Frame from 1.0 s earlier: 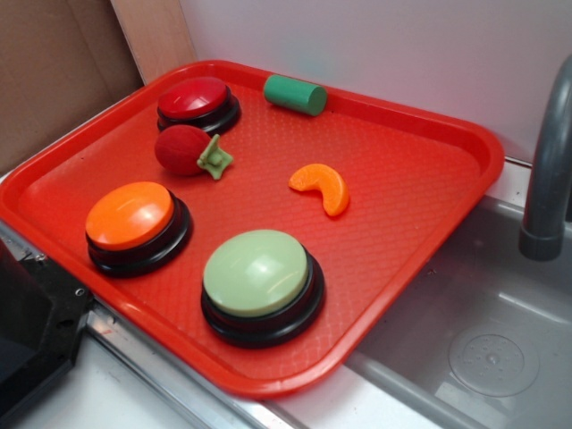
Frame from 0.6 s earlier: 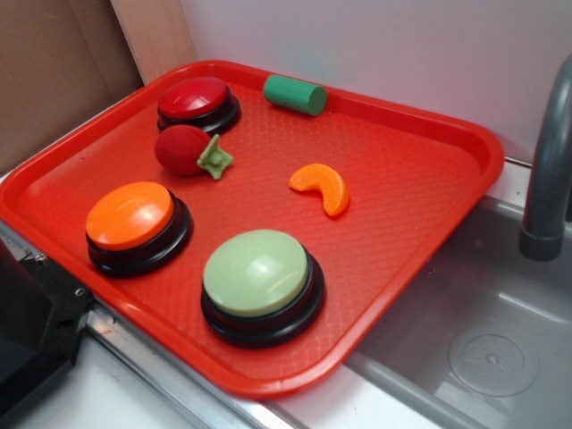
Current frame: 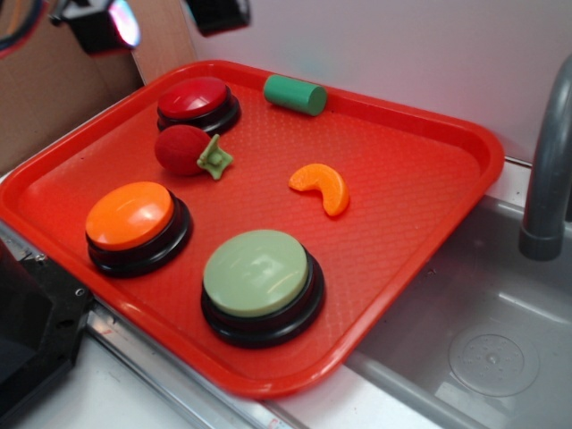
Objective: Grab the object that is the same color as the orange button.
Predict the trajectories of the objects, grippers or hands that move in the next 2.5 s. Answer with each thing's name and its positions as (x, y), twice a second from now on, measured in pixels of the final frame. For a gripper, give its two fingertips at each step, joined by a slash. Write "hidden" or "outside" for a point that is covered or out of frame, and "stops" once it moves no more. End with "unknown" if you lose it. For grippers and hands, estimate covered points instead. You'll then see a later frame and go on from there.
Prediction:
robot's right gripper: (142, 67)/(228, 48) (259, 141)/(339, 117) (296, 198)/(369, 182) (318, 220)/(388, 204) (333, 228)/(378, 218) (334, 227)/(376, 218)

